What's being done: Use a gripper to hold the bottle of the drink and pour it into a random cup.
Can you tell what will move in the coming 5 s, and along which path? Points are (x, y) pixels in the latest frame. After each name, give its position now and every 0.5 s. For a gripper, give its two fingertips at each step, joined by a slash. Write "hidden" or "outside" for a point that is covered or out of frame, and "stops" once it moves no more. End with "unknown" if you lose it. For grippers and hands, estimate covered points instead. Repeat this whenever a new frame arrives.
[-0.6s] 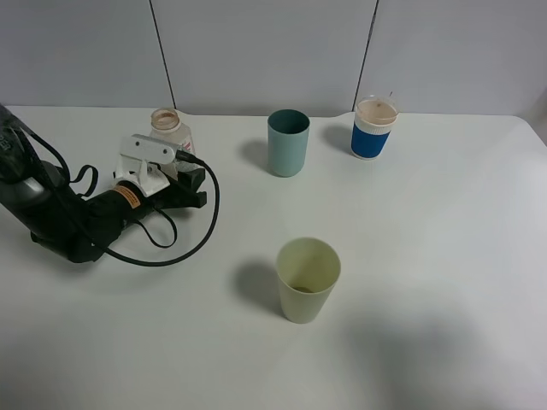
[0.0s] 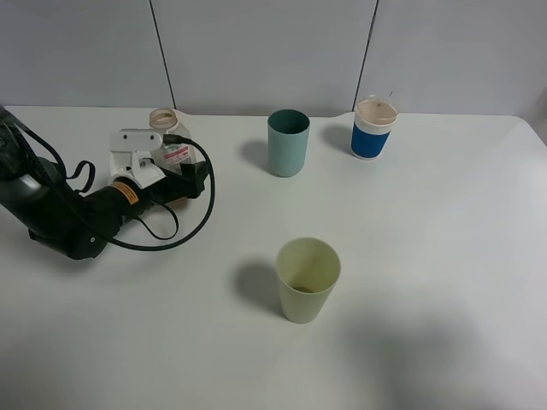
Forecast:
black gripper: (205, 167)/(168, 161) (180, 128)/(144, 127) (155, 89)/(119, 94) (132, 38)/(91, 48) outside outside outside outside outside outside outside

